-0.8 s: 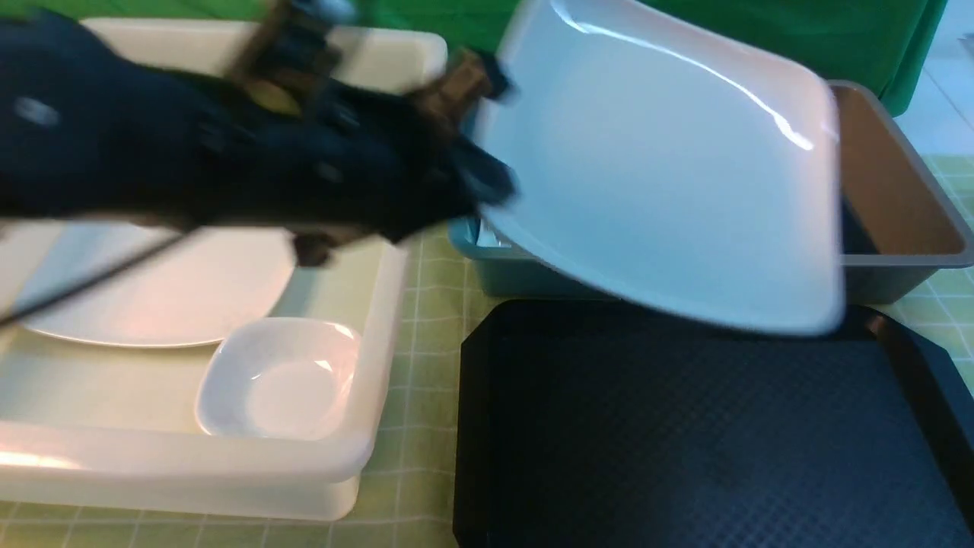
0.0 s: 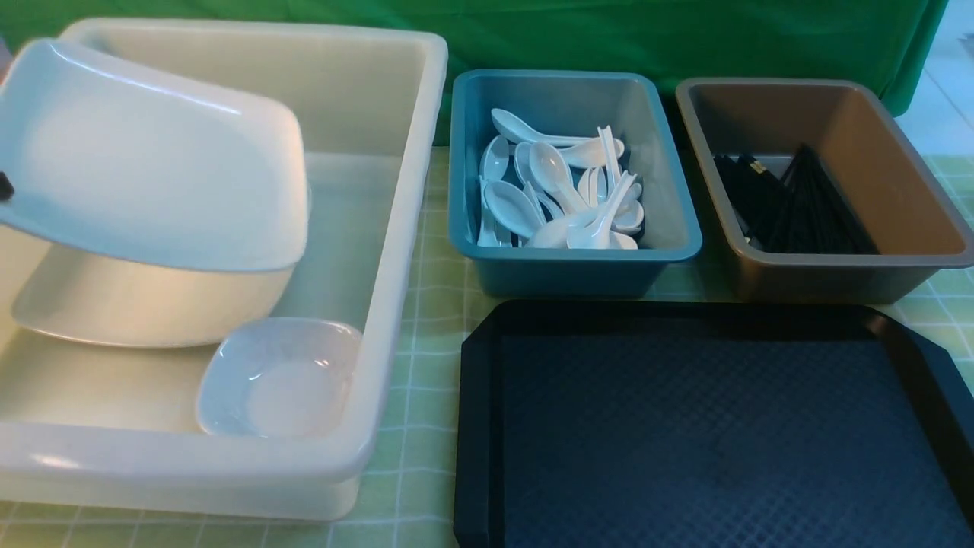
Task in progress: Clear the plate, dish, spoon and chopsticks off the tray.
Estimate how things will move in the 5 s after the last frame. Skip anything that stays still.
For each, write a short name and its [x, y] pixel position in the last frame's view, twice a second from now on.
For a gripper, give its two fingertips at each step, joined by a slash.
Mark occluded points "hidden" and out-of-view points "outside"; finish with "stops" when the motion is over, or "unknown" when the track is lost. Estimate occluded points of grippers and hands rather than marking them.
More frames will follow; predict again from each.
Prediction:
white rectangular plate: [149, 157] [141, 195] [157, 198] [173, 212] [195, 233] stops
white rectangular plate: [167, 256] [169, 255] [190, 248] [198, 244] stops
robot's left gripper: outside outside [5, 185]/[7, 184] [11, 205]/[37, 193] outside/[40, 186] outside [95, 57]/[95, 57] [95, 57]/[95, 57] [72, 62]/[72, 62] [71, 62]/[71, 61] [33, 73]/[34, 73]
robot's right gripper: outside outside outside outside outside outside outside outside outside [901, 544]/[912, 530] outside

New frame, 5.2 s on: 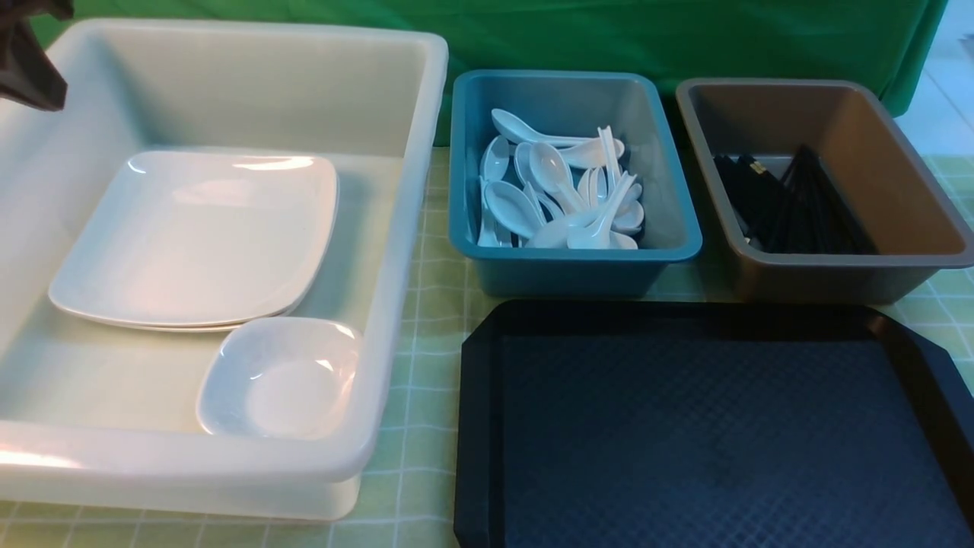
robot's left gripper: [33, 73]/[34, 73] [85, 133]/[86, 133] [49, 331]/[50, 331] outside outside outside [3, 473]/[4, 473] [21, 487]/[22, 487] stops

